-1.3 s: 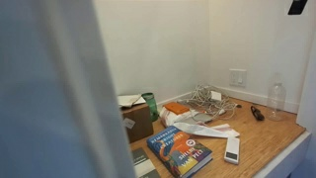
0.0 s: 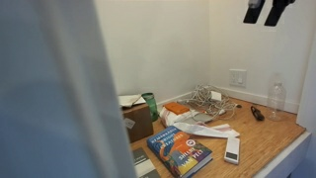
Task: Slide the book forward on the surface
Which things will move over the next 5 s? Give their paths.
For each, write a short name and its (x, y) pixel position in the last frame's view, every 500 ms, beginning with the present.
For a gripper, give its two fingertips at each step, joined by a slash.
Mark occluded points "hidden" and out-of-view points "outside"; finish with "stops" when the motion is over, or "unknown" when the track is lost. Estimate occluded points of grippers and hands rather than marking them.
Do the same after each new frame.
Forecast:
gripper: (269, 25)/(250, 23) (220, 53)/(202, 53) (204, 73)/(184, 75) (196, 81)/(176, 84) (195, 80)/(175, 84) (177, 93)/(158, 97) (168, 107)/(151, 112) (163, 114)/(146, 120) (162, 121)/(147, 128) (163, 126)/(148, 133) (162, 129)/(148, 136)

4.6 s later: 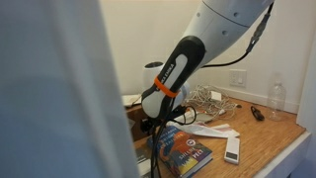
colorful hardcover book: (179, 150) (179, 150) (181, 152) (185, 157) (189, 163) (193, 168) (196, 172) (196, 173) stops
gripper: (163, 127)/(149, 134) (162, 129)/(148, 137) (164, 130)/(151, 139) (170, 134)/(155, 143) (174, 139)/(157, 147) (176, 144)/(158, 150) (179, 145)/(160, 150) (177, 146)/(158, 151) (177, 146)/(158, 151) (172, 133)/(154, 137) (178, 107)/(160, 112)

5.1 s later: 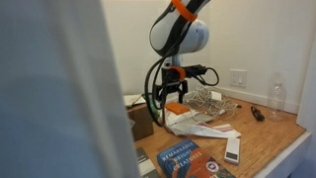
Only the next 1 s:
gripper: (180, 104)/(162, 108) (195, 83)/(179, 89) (212, 70)/(197, 76)

